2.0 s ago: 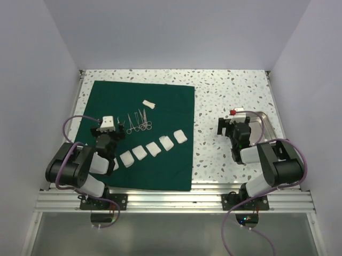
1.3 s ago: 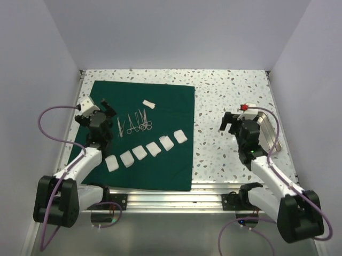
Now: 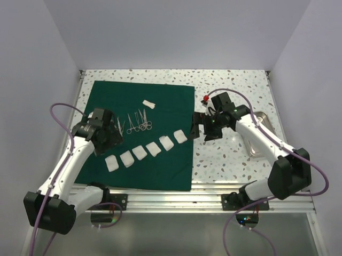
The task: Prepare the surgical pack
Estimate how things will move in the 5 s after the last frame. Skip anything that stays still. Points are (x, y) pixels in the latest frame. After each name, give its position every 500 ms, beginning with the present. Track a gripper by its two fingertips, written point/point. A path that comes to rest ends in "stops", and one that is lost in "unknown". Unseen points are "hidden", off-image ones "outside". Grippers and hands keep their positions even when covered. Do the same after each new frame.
robot's left gripper: (105, 151)/(120, 143) (106, 157)/(119, 149) (109, 157)/(121, 151) (111, 163)/(118, 160) (113, 163)/(118, 161) (113, 166)/(117, 164) stops

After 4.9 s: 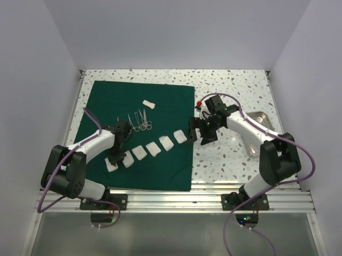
white gauze pad: (111, 164) (111, 164) (113, 162) (114, 160) (116, 158) (118, 155) (120, 153) (123, 155) (124, 157) (126, 158) (127, 159)
robot's left gripper: (115, 165)/(117, 164) (116, 164)/(116, 164) (115, 163)/(115, 163) (116, 158)/(116, 158) (119, 154)/(119, 154) (118, 150)/(118, 150) (120, 150)/(120, 150) (123, 152)/(123, 152) (126, 154)/(126, 154) (128, 156)/(128, 156) (128, 156)/(130, 155)

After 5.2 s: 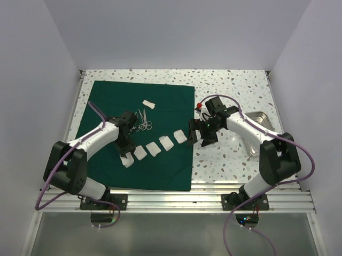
white gauze pad: (127, 159) (127, 159) (127, 159) (126, 159) (128, 156) (133, 151) (137, 151) stops
white gauze pad: (127, 159) (127, 159) (127, 159) (127, 159) (128, 156) (133, 151) (137, 152) stops
robot's left gripper: (127, 157)/(131, 155) (128, 158)/(136, 156) (129, 161)/(134, 159) (131, 161)/(133, 161) (130, 157)/(130, 157) (135, 148)/(135, 148) (141, 150)/(141, 150) (140, 152)/(140, 152) (141, 153)/(141, 153) (144, 151)/(144, 151) (141, 152)/(146, 151)

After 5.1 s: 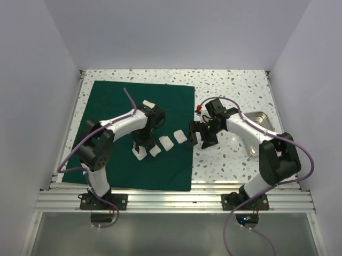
white gauze pad: (139, 151) (139, 151) (139, 151) (139, 151) (140, 151) (139, 150) (143, 147) (154, 141) (160, 139) (162, 139) (164, 140)
white gauze pad: (139, 151) (139, 151) (139, 151) (139, 151) (140, 151) (139, 150) (143, 147) (154, 141) (160, 139) (162, 139) (164, 140)
white gauze pad: (139, 153) (139, 153) (139, 153) (139, 153) (140, 152) (140, 151) (143, 148) (154, 142) (160, 139) (162, 139) (164, 140)
robot's left gripper: (139, 152)/(148, 150) (131, 153)/(140, 148) (134, 153)/(142, 149) (133, 154)/(139, 151) (134, 153)/(139, 150) (137, 151)/(137, 151) (135, 144)/(135, 144) (153, 141)/(153, 141) (157, 140)/(157, 140) stops
robot's right gripper: (188, 147)/(201, 148) (187, 148)/(201, 148) (188, 149)/(201, 150) (188, 149)/(202, 149) (188, 149)/(202, 150) (188, 149)/(202, 150) (186, 146)/(199, 147) (164, 140)/(172, 141) (158, 144)/(166, 144) (160, 146)/(166, 147) (164, 146)/(164, 146)

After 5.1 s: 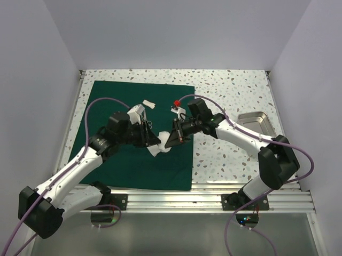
white gauze pad: (165, 140) (211, 119) (240, 115) (249, 118) (250, 120) (250, 123) (250, 123) hidden hidden hidden (250, 123)
white gauze pad: (165, 140) (211, 119) (240, 115) (249, 118) (250, 120) (250, 123) (250, 123) hidden hidden hidden (250, 123)
white gauze pad: (165, 140) (211, 119) (240, 115) (249, 118) (250, 120) (250, 123) (250, 123) hidden hidden hidden (250, 123)
robot's left gripper: (156, 141)/(160, 141) (143, 133)/(155, 132) (139, 132)/(151, 131) (141, 135)/(152, 134) (141, 134)/(152, 133) (140, 134)/(151, 133) (139, 137)/(151, 137) stops
robot's right gripper: (166, 146)/(166, 146) (208, 119)/(208, 119) (247, 116)/(247, 116) (245, 119)/(245, 119) (245, 122)/(247, 125) (250, 120)/(259, 132) (187, 115)/(197, 118) (177, 134)/(184, 134) (180, 135)/(186, 134) (179, 138)/(182, 137) (183, 136)/(183, 136)

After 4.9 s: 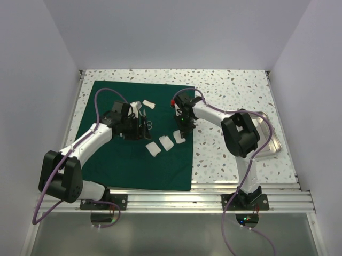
white gauze pad: (166, 143) (166, 143) (166, 143) (166, 143) (166, 143) (166, 143) (166, 143) (165, 141) (155, 135) (148, 141) (151, 148)
white gauze pad: (180, 137) (177, 134) (163, 138) (166, 143) (166, 143) (166, 143) (166, 143) (165, 141) (155, 134) (148, 141) (151, 148)
robot's left gripper: (139, 138)/(150, 138) (139, 138)/(150, 137) (137, 140)/(148, 139) (136, 141)/(147, 140) (136, 141)/(147, 140) (136, 141)/(147, 140) (136, 142)/(147, 141) (136, 142)/(147, 141) (127, 141)/(139, 139) (120, 141)/(133, 138) (120, 141)/(133, 138)
robot's right gripper: (182, 137)/(182, 137) (180, 132)/(180, 132) (166, 136)/(166, 136) (167, 143)/(167, 143) (170, 142)/(170, 142) (169, 143)/(173, 142) (169, 145)/(174, 143) (171, 142)/(171, 142) (159, 130)/(159, 130) (149, 136)/(149, 136) (154, 148)/(154, 148)

